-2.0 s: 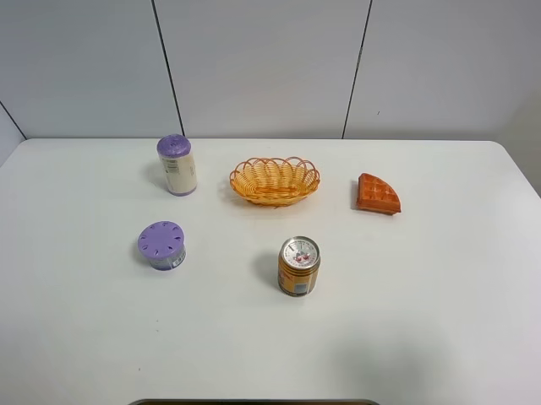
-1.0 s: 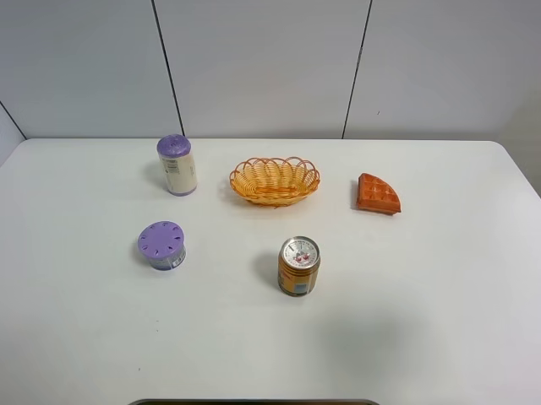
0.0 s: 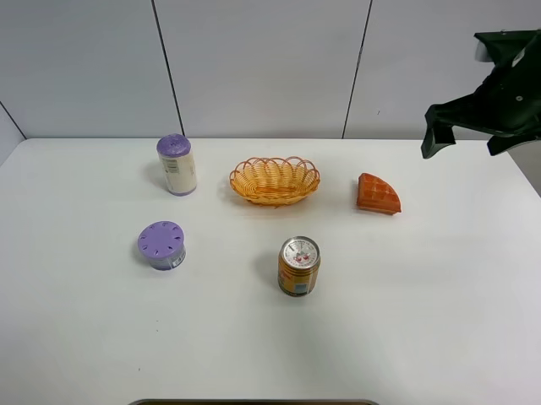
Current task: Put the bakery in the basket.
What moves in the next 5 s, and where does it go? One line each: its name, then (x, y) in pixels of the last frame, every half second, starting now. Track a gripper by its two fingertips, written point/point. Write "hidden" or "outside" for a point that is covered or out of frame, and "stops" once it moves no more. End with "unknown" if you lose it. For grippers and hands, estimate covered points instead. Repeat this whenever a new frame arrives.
orange-brown waffle wedge: (377, 195) (377, 195) (377, 195) (377, 195) (377, 195) (377, 196) (378, 196) (378, 195) (387, 166) (359, 140) (319, 122)
black robot gripper: (425, 158)/(492, 154) (382, 174)/(439, 174) (362, 178)/(414, 179) (353, 188)/(402, 188) (349, 203)/(401, 202) (353, 207)/(398, 207) (355, 208)/(397, 207) (356, 207)/(396, 206) (362, 178)/(406, 178) (333, 154)/(378, 152) (295, 141)/(340, 136)

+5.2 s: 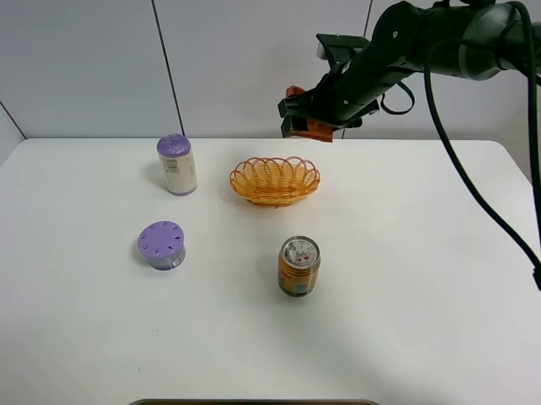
orange-brown waffle wedge: (307, 116) (299, 138) (291, 160) (284, 178) stops
black robot gripper: (285, 137)/(330, 131) (276, 154)/(320, 148) (267, 172)/(311, 166) (262, 183)/(305, 177) (268, 171)/(315, 163) (288, 158)/(339, 146) (362, 139)/(428, 118) (440, 115)/(527, 87) outside outside outside

